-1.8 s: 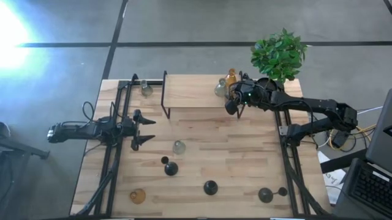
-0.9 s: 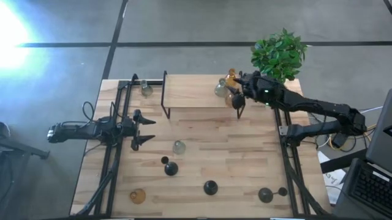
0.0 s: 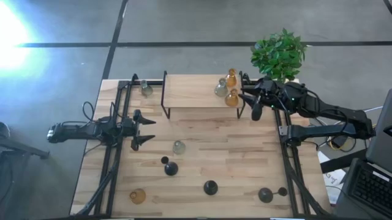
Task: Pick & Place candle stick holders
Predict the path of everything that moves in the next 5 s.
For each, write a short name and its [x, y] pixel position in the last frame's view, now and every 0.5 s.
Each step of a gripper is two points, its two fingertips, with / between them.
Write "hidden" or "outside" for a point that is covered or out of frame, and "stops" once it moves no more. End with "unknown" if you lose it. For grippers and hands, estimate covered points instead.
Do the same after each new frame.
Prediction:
robot's right gripper: [239, 94]/[241, 89] [238, 95]/[239, 91] [238, 111]/[238, 107] [250, 141]/[249, 139] [252, 145]/[252, 145] [242, 148]/[242, 147] [235, 143]/[235, 142] [236, 143]/[236, 143] [269, 142]/[269, 142] [292, 152]/[292, 152] [303, 163]/[303, 163]

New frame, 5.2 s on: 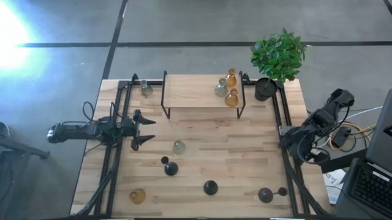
tall black candlestick holder: [272, 194] [272, 194] [272, 194] [272, 194] [272, 194] [274, 194] [276, 193] [253, 182] [220, 158] [201, 123] [194, 85]
robot's right gripper: [297, 170]/[297, 170] [293, 179]/[293, 179] [285, 187]/[285, 187] [284, 193]/[278, 190] [278, 195]/[273, 192] [278, 198]/[274, 196] [274, 196]/[274, 196] [254, 183]/[254, 183] [215, 154]/[215, 154] [195, 120]/[195, 120] [193, 73]/[193, 73]

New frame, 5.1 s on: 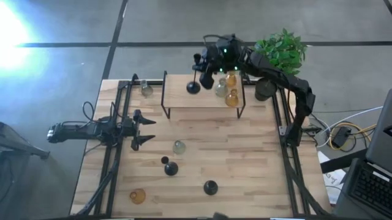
tall black candlestick holder: [195, 78] [203, 66] [211, 65] [212, 64] [212, 63] [212, 63] [213, 65] [215, 67] stops
robot's right gripper: [194, 68]/[194, 68] [201, 56]/[201, 56] [208, 54]/[208, 54] [209, 53]/[209, 53] [209, 51]/[209, 51] [210, 54]/[211, 54] [215, 55]/[215, 55] [215, 59]/[215, 59] [215, 60]/[215, 59] [215, 62]/[217, 58] [220, 61]/[223, 56]

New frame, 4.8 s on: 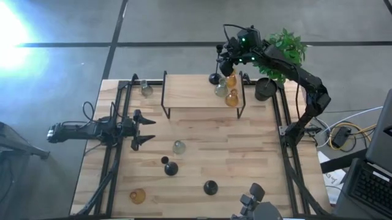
robot's right gripper: [217, 61]/[220, 56] [228, 66]/[231, 61] [235, 93]/[235, 92] [244, 127]/[244, 127] [243, 132]/[243, 132] [247, 143]/[247, 143] [252, 137]/[252, 137] [248, 139]/[248, 139] stops

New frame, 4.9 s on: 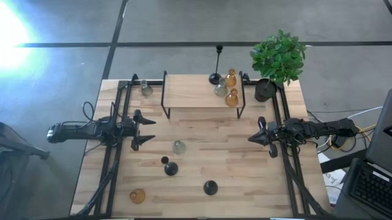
robot's left gripper: [156, 124]/[156, 136] [156, 124]/[156, 136] [156, 122]/[156, 134] [152, 118]/[150, 129] [144, 122]/[137, 135] [141, 122]/[129, 133] [147, 104]/[147, 115] [149, 105]/[152, 116] [138, 92]/[147, 98] [127, 88]/[138, 92] [126, 90]/[137, 92]

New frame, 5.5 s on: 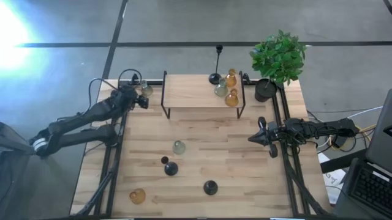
grey-green glass holder: [146, 89] [146, 89] [146, 89] [146, 89] hidden hidden hidden hidden [153, 81] [158, 78] [163, 76]
robot's left gripper: [133, 92]/[142, 94] [133, 88]/[143, 90] [136, 91]/[145, 91] [139, 87]/[148, 87] [139, 89]/[148, 87] [142, 85]/[151, 83] [145, 85]/[151, 84] [146, 84]/[150, 84] [143, 78]/[147, 78] [140, 71]/[143, 71] [159, 68]/[161, 71]

